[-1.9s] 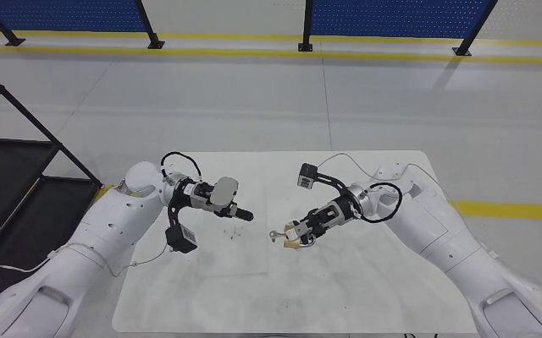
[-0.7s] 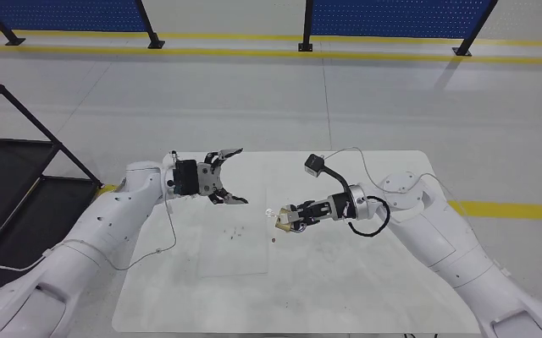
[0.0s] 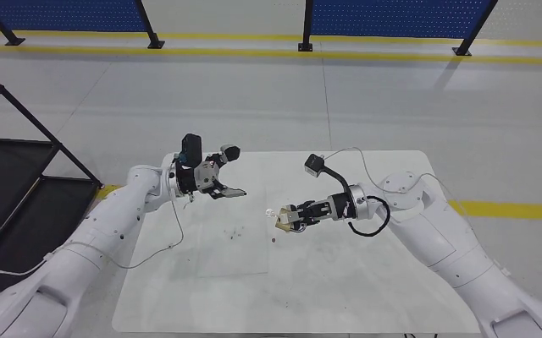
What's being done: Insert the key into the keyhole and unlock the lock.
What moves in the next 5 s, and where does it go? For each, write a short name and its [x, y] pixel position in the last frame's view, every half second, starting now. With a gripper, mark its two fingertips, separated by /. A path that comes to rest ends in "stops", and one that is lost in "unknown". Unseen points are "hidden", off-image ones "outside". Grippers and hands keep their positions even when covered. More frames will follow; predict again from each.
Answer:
robot's left gripper: [238, 147]/[245, 195] [246, 163]/[247, 185] [249, 180]/[244, 182] [261, 210]/[252, 199] [263, 214]/[253, 190] [268, 219]/[260, 196] [266, 221]/[256, 200] [272, 218]/[270, 211] [271, 217]/[270, 213] [272, 214]/[271, 212] [273, 211]/[273, 211]

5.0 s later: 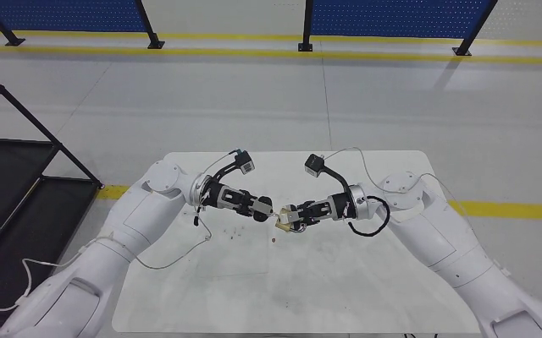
robot's left gripper: [273, 211]/[273, 211] [276, 213]/[276, 213] [279, 214]/[279, 214] [280, 217]/[280, 217] [281, 219]/[281, 219] [280, 219]/[280, 219] stops

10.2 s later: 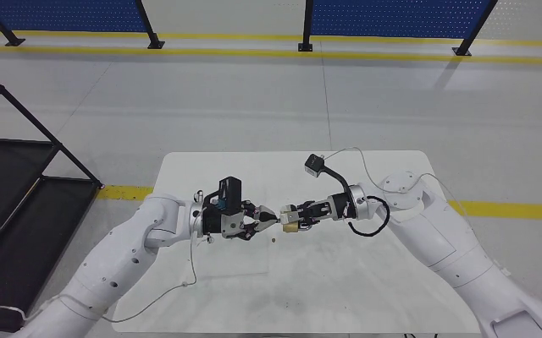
robot's left gripper: [278, 219]/[278, 219] [279, 219]/[279, 219] [279, 221]/[279, 222] [279, 221]/[279, 221] [279, 220]/[279, 221] [280, 219]/[280, 220] [280, 221]/[280, 222] [277, 207]/[279, 232] [246, 180]/[256, 241] [232, 177]/[245, 237] [232, 177]/[245, 237]

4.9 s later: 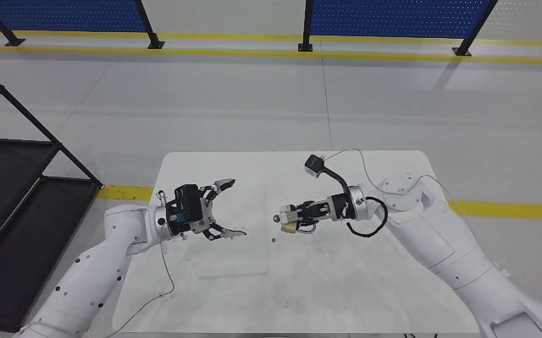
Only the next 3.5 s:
brass padlock: [296, 225] [298, 232] [299, 237] [299, 238] [298, 238] [295, 238] [290, 239] [285, 241]
silver key: [279, 219] [285, 228] [289, 232] [292, 232] [292, 231] [288, 230] stops
robot's right gripper: [280, 220]/[280, 220] [284, 229]/[285, 229] [287, 233]/[288, 233] [289, 236]/[290, 236] [289, 233]/[290, 234] [287, 231]/[292, 233] [283, 226]/[298, 231] [279, 199]/[310, 208]

